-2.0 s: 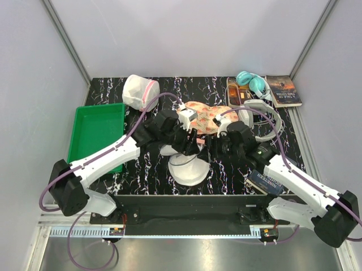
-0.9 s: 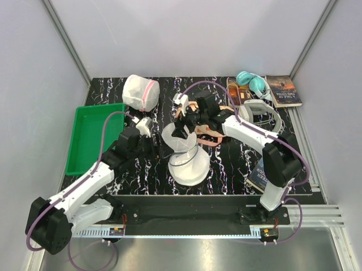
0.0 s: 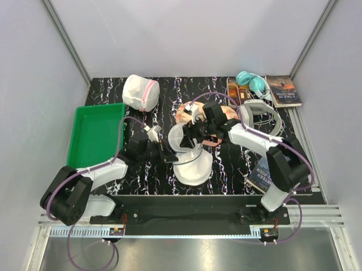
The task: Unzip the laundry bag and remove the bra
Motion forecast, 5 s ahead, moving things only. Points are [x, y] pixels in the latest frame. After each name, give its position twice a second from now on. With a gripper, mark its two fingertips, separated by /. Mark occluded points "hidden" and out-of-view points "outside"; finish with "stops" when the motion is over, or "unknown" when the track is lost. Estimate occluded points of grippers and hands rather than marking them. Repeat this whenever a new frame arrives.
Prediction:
white mesh laundry bag with grey zipper: [191, 155] [193, 148] [193, 152] [193, 154] [193, 152] [192, 153] [194, 155] [195, 156] [198, 152] [197, 147] [200, 151]
white bra: hidden [192, 158] [190, 160] [191, 162] [191, 162] [191, 162] [192, 159] [193, 153] [193, 139] [190, 129] [198, 110]
robot's left gripper: [178, 159]/[178, 159] [182, 145]/[182, 145] [178, 146]/[178, 146] [177, 150]/[177, 150] [179, 151]/[179, 151] [178, 152]/[178, 152] [175, 154]/[175, 154] [177, 159]/[177, 159] [182, 161]/[182, 161] stops
robot's right gripper: [180, 145]/[187, 138] [185, 159]/[192, 154] [190, 168]/[198, 163] [187, 157]/[196, 153] [182, 166]/[196, 161] [191, 161]/[191, 161] [188, 148]/[188, 148] [188, 133]/[188, 133] [194, 104]/[194, 104] [196, 91]/[196, 91] [200, 79]/[200, 79]

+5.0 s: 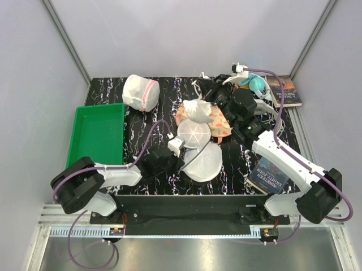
white bra: [198, 108] [202, 126] [206, 133] [199, 133] [163, 121] [116, 117] [107, 131] [106, 140] stops
robot's left gripper: [184, 162]/[184, 162] [174, 145]/[189, 154] [174, 116]/[192, 128] [197, 121]/[201, 123] [163, 106]/[163, 106] [110, 102]/[110, 102] [103, 118]/[103, 118] [93, 131]/[104, 123] [89, 120]/[106, 109] [127, 102]/[147, 99] [167, 120]/[182, 123]
robot's right gripper: [200, 79]/[200, 79] [200, 88]/[200, 88] [190, 103]/[190, 103] [186, 107]/[186, 107] [184, 111]/[197, 105] [188, 113]/[203, 107] [191, 118]/[206, 113] [192, 121]/[207, 116] [201, 127]/[218, 123] [201, 130]/[218, 127] [200, 136]/[216, 133]

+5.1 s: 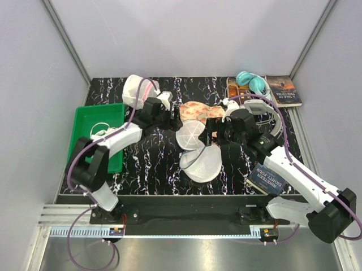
white mesh laundry bag with grey zipper: [199, 152] [199, 152] [200, 152] [195, 145] [188, 138] [192, 148] [196, 155] [199, 158] [196, 159] [192, 159] [191, 159]
robot's left gripper: [168, 122]/[182, 124] [171, 126]/[181, 126] [179, 128]/[183, 128] [179, 122]/[179, 122] [169, 118]/[169, 118] [183, 141]/[183, 141] [194, 152]/[194, 152] [198, 157]/[198, 157] [200, 166]/[200, 166] [194, 157]/[209, 170] [154, 120]/[173, 123]
robot's right gripper: [200, 137]/[216, 134] [198, 139]/[214, 136] [197, 140]/[213, 137] [197, 141]/[213, 137] [195, 141]/[211, 138] [197, 137]/[213, 135] [207, 133]/[224, 133] [217, 131]/[236, 131] [234, 125]/[253, 129] [233, 125]/[252, 129] [239, 122]/[258, 127]

